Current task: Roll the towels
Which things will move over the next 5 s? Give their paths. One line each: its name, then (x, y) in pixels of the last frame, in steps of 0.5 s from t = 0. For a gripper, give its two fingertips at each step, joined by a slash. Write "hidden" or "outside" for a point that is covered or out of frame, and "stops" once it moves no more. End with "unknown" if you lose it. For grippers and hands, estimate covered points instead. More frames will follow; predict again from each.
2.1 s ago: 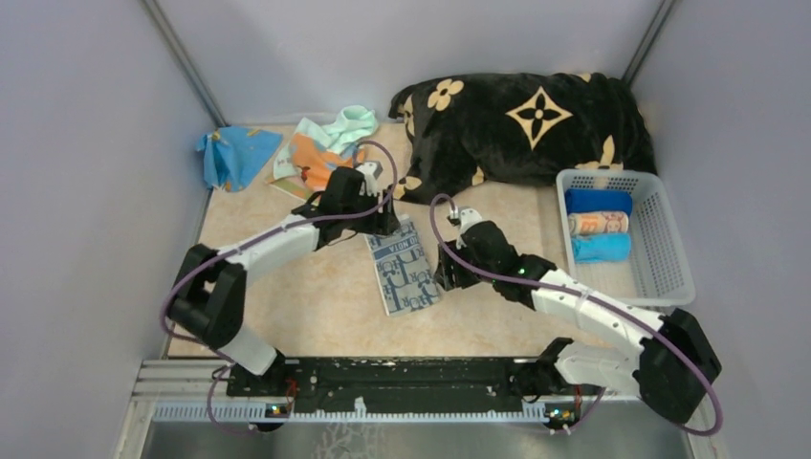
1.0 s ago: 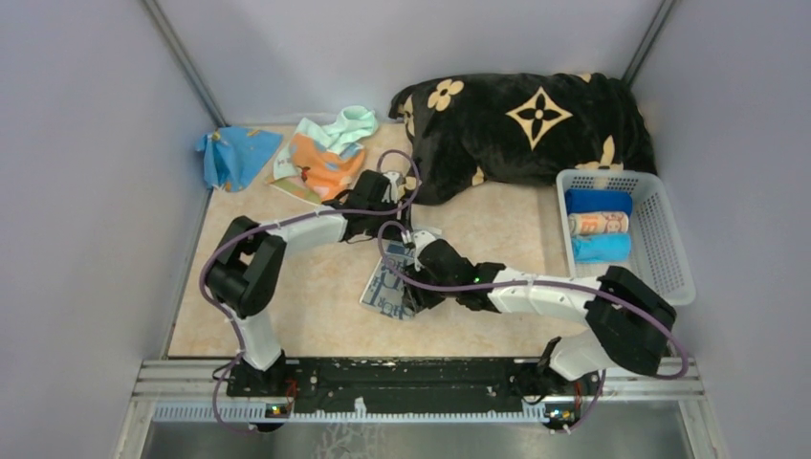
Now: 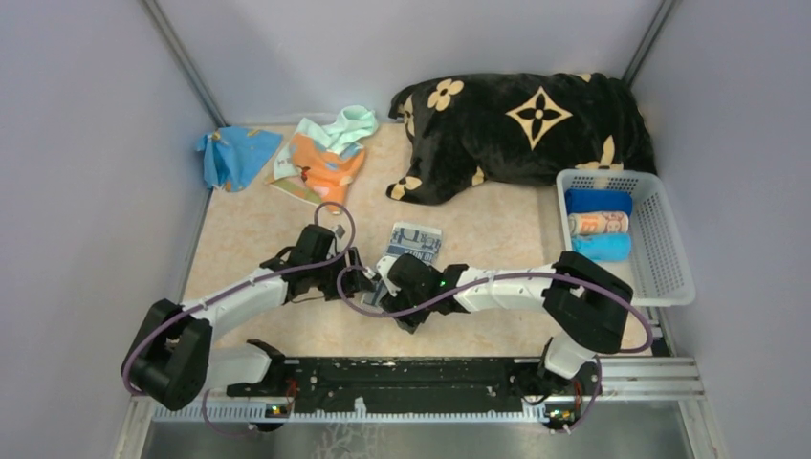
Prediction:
robot's left gripper: (356, 294)/(375, 289) (342, 294)/(363, 283) (352, 303)/(371, 292) (355, 303)/(370, 295) (355, 303)/(365, 298) (345, 297)/(365, 289) (326, 292)/(350, 279) (347, 298)/(360, 290) (357, 282)/(358, 282) (331, 288)/(350, 277) (343, 300)/(364, 289)
robot's right gripper: (401, 325)/(411, 310) (405, 315)/(408, 309) (399, 317)/(403, 310) (391, 321)/(398, 310) (390, 322)/(396, 310) (388, 315)/(389, 314) (391, 316)/(392, 316) (394, 315)/(394, 315) (392, 312)/(393, 312) (395, 306)/(396, 306) (394, 306)/(394, 306)

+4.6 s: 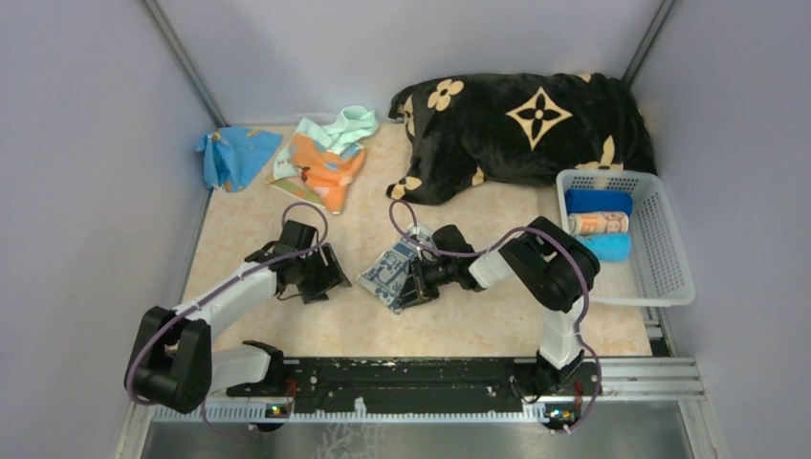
robot's left gripper: (329, 296)/(350, 284) (348, 298)/(366, 287) (359, 287)/(375, 277) (366, 284)/(380, 275) (366, 284)/(379, 275) (367, 285)/(378, 276) (368, 284)/(379, 275) (345, 296)/(366, 281) (354, 293)/(371, 281) (351, 291)/(369, 280) (350, 304)/(369, 290)
robot's right gripper: (395, 306)/(395, 306) (394, 305)/(394, 306) (395, 303)/(398, 303) (389, 291)/(399, 284) (382, 305)/(392, 293) (388, 302)/(398, 288) (395, 296)/(398, 292) (387, 303)/(388, 302) (388, 311)/(388, 311) (391, 308)/(392, 308) (390, 303)/(390, 303)

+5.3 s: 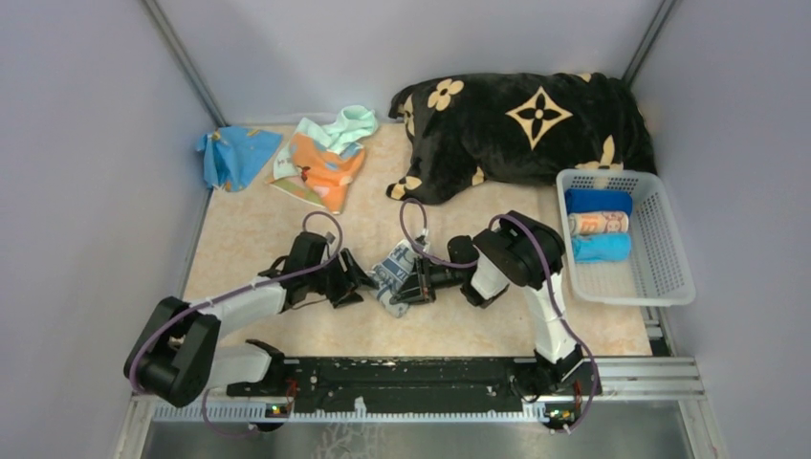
robot's left gripper: (363, 298)/(377, 286) (371, 294)/(382, 285) (375, 291)/(385, 282) (377, 290)/(386, 282) (360, 293)/(377, 277) (360, 297)/(377, 280) (377, 287)/(387, 278) (382, 283)/(393, 276) (383, 282)/(395, 275) (381, 281)/(399, 270) (361, 285)/(382, 268)
robot's right gripper: (391, 302)/(391, 302) (391, 294)/(400, 295) (385, 302)/(398, 289) (390, 308)/(399, 293) (392, 301)/(395, 296) (389, 302)/(391, 301) (393, 301)/(396, 301) (392, 293)/(407, 284) (386, 300)/(401, 285) (395, 300)/(400, 294) (403, 301)/(407, 298)

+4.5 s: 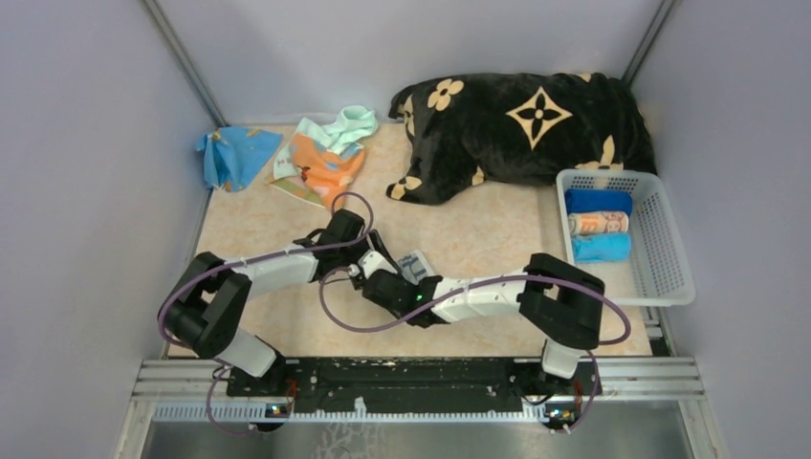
robot's left gripper: (380, 281)/(399, 269) (361, 286)/(382, 269) (381, 292)/(394, 281) (387, 290)/(399, 282) (387, 290)/(400, 281) (384, 288)/(402, 276) (369, 294)/(388, 277) (388, 289)/(396, 280) stops
robot's right gripper: (395, 300)/(400, 294) (403, 301)/(407, 299) (404, 307)/(407, 307) (407, 297)/(421, 291) (394, 311)/(411, 294) (406, 304)/(414, 294) (399, 297)/(405, 292) (395, 298)/(401, 294) (396, 298)/(413, 283) (387, 299)/(408, 281) (394, 295)/(401, 289)

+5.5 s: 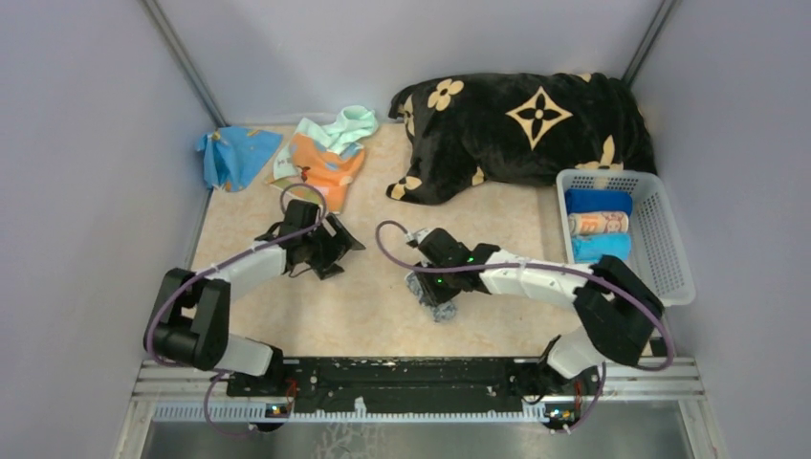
blue and white patterned towel: (431, 297) (527, 259) (603, 258) (604, 281) (602, 275) stops
robot's left gripper: (345, 268)/(365, 248) (301, 213)/(330, 200) (285, 214)/(318, 204) (286, 218)/(319, 209) (287, 218)/(320, 208) (285, 218)/(318, 208) (285, 218)/(318, 208) (285, 218)/(318, 208) (285, 217)/(315, 203) (308, 198)/(330, 183) (321, 181)/(321, 181)
robot's right gripper: (427, 300)/(435, 296) (526, 240)/(535, 243) (611, 249)/(617, 257) (609, 280)/(614, 288) (597, 267)/(600, 275) (594, 260)/(597, 269) (592, 257)/(600, 279) (596, 246)/(607, 280) (566, 211)/(592, 237) (523, 216)/(554, 228) (521, 217)/(552, 228)

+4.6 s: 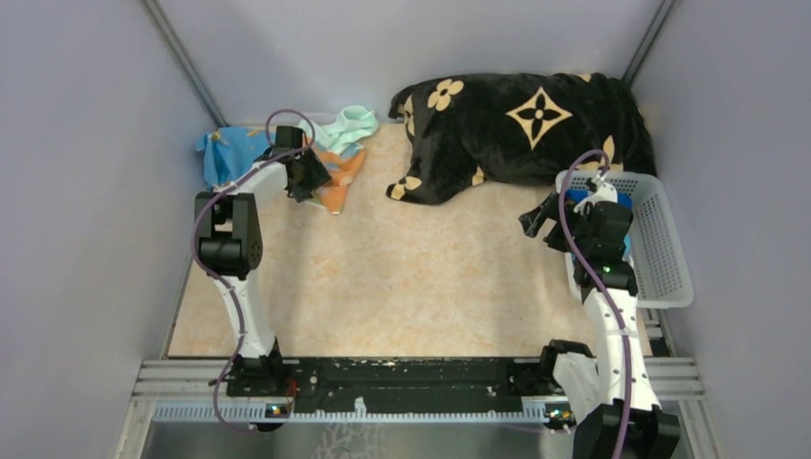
orange polka-dot towel: (322, 174) (317, 155) (312, 136) (358, 173) (427, 254) (440, 280) (441, 282) (441, 281) (436, 281) (424, 283) (424, 283)
mint green towel: (336, 134) (329, 140) (322, 147) stops
robot's left gripper: (312, 195)/(329, 182) (318, 156)/(318, 156) (287, 60)/(287, 60) (368, 124)/(369, 124) (378, 175)/(385, 175) (328, 233)/(355, 228) (327, 253)/(349, 241) (349, 229)/(362, 222) (334, 241)/(334, 241) (315, 234)/(320, 234) (304, 225)/(323, 222)
robot's right gripper: (522, 216)/(552, 228) (521, 217)/(551, 228) (515, 216)/(545, 223) (503, 217)/(532, 219) (486, 228)/(515, 225) (452, 262)/(480, 255) (458, 279)/(488, 280) (459, 272)/(489, 273) (458, 268)/(489, 267) (469, 244)/(500, 242) (493, 252)/(516, 252)

